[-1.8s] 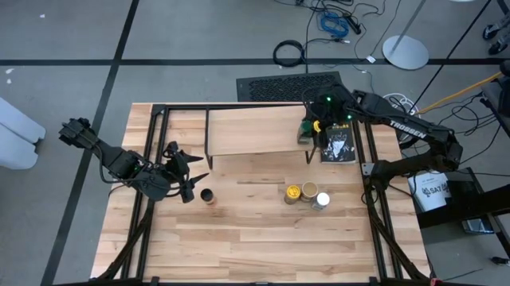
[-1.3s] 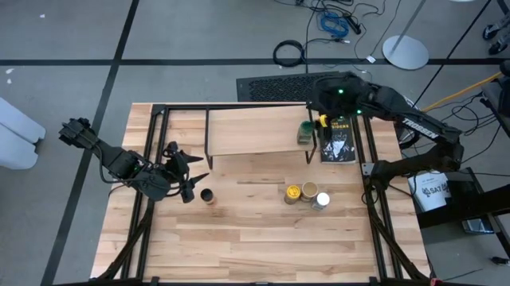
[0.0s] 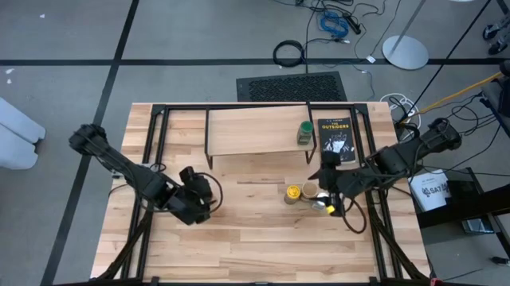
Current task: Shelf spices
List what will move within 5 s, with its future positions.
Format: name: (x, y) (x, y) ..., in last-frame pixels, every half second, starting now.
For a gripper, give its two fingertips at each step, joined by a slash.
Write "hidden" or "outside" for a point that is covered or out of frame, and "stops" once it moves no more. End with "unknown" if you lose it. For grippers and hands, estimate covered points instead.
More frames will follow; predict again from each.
orange spice jar with black lid: hidden hidden hidden hidden hidden (238, 182) (256, 152) (273, 158) (273, 159) (272, 158) (270, 149)
robot's left gripper: (210, 184)/(216, 201) (206, 184)/(212, 203) (205, 187)/(211, 204) (209, 190)/(213, 201) (215, 195)/(217, 206) (235, 169)/(236, 182) (252, 141)/(252, 155) (267, 147)/(267, 161) (267, 150)/(266, 163) (266, 149)/(266, 163) (263, 129)/(266, 154)
robot's right gripper: (310, 198)/(308, 179) (312, 202)/(310, 184) (312, 202)/(310, 184) (312, 202)/(310, 183) (311, 199)/(309, 180) (303, 188)/(304, 169) (293, 173)/(296, 154) (271, 169)/(273, 149) (263, 170)/(264, 151) (261, 165)/(262, 154) (261, 156)/(262, 145)

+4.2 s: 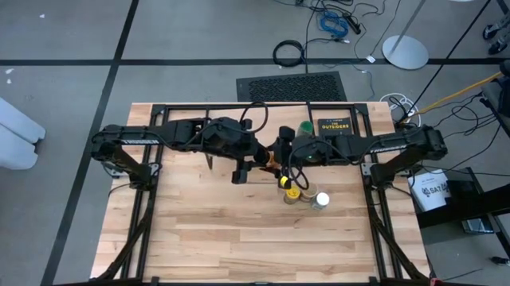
orange spice jar with black lid: (273, 159) (271, 157) (269, 144) (270, 145) (272, 146) (274, 144) (277, 141) (279, 138) (282, 137) (284, 132) (286, 127)
robot's left gripper: (267, 150)/(266, 163) (268, 147)/(267, 165) (257, 124)/(260, 148) (265, 129)/(268, 154) (268, 133)/(270, 151) (268, 135)/(269, 149) (272, 128)/(274, 142) (274, 128)/(275, 142) (278, 129)/(279, 143) (275, 121)/(277, 135) (273, 103)/(275, 118)
robot's right gripper: (261, 168)/(262, 151) (261, 164)/(262, 153) (263, 152)/(264, 141) (264, 154)/(265, 143) (265, 154)/(265, 143) (265, 156)/(266, 142) (277, 151)/(277, 135) (278, 151)/(278, 134) (282, 148)/(282, 127) (304, 131)/(308, 109) (312, 145)/(317, 126)

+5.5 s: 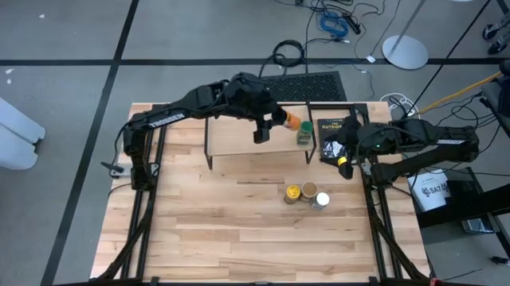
orange spice jar with black lid: (288, 121) (284, 130) stops
robot's left gripper: (280, 108)/(281, 122) (278, 118)/(278, 130) (280, 118)/(280, 130) (283, 122)/(283, 133) (285, 120)/(285, 133) (287, 119)/(287, 132) (286, 119)/(287, 133) (285, 119)/(285, 131) (286, 120)/(286, 131) (287, 124)/(286, 136) (287, 120)/(286, 134)

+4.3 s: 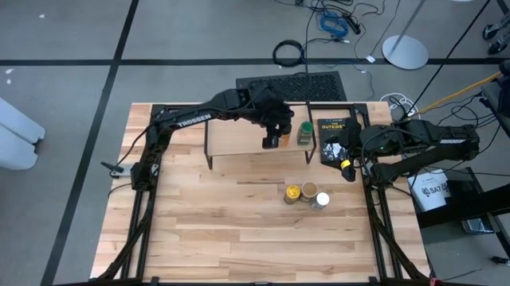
robot's left gripper: (287, 123)/(286, 134) (288, 121)/(287, 135) (277, 115)/(278, 130) (272, 135)/(272, 144) (276, 136)/(276, 141) (280, 134)/(280, 139) (278, 133)/(278, 138) (263, 160)/(263, 165) (261, 174)/(261, 179) (260, 183)/(260, 188) (258, 185)/(257, 191)
robot's right gripper: (322, 163)/(325, 143) (322, 163)/(324, 143) (322, 163)/(325, 143) (322, 163)/(325, 144) (322, 163)/(325, 144) (322, 163)/(325, 144) (322, 163)/(325, 144) (332, 185)/(334, 167) (333, 209)/(337, 191) (332, 210)/(338, 193) (322, 206)/(330, 187)

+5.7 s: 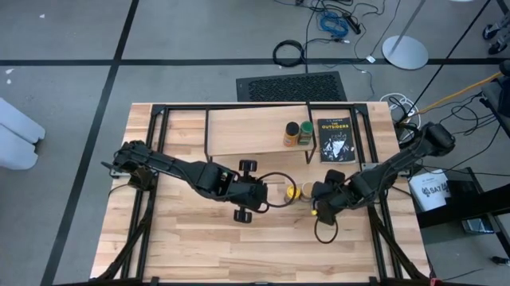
spice jar with white lid: hidden hidden hidden (310, 211) (304, 208) (296, 199) (296, 198) (296, 198) (296, 196) (295, 192) (291, 189)
robot's left gripper: (260, 188)/(260, 193) (260, 188)/(259, 193) (264, 188)/(264, 194) (276, 197)/(276, 211) (287, 195)/(289, 219) (291, 186)/(295, 209) (293, 184)/(297, 207) (295, 186)/(298, 204) (295, 189)/(297, 202) (295, 187)/(298, 200) (290, 185)/(292, 198)
robot's right gripper: (316, 209)/(321, 190) (316, 210)/(319, 195) (318, 210)/(320, 200) (315, 216)/(317, 205) (305, 213)/(304, 201) (298, 204)/(297, 192) (298, 204)/(296, 192) (298, 204)/(296, 191) (297, 203)/(296, 191) (296, 203)/(295, 184) (312, 176)/(315, 153)

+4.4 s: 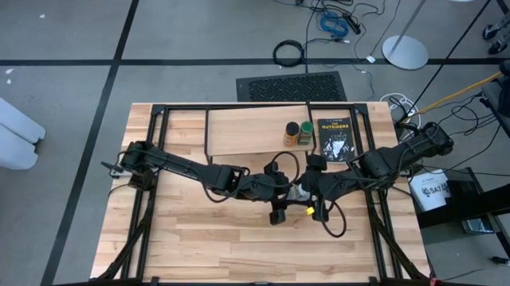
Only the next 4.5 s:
spice jar with white lid: (296, 193) (292, 190) (274, 157) (259, 121) (267, 130) (263, 128) (259, 130) (257, 130) (252, 131) (250, 133)
robot's left gripper: (295, 186)/(298, 199) (293, 186)/(295, 199) (272, 152)/(276, 166) (255, 110)/(260, 123) (267, 127)/(269, 138) (263, 124)/(265, 134) (258, 126)/(260, 136) (257, 126)/(259, 136) (255, 126)/(258, 138) (251, 126)/(253, 139)
robot's right gripper: (295, 202)/(295, 185) (305, 187)/(306, 164) (329, 172)/(334, 150) (323, 201)/(327, 180) (321, 207)/(324, 185) stops

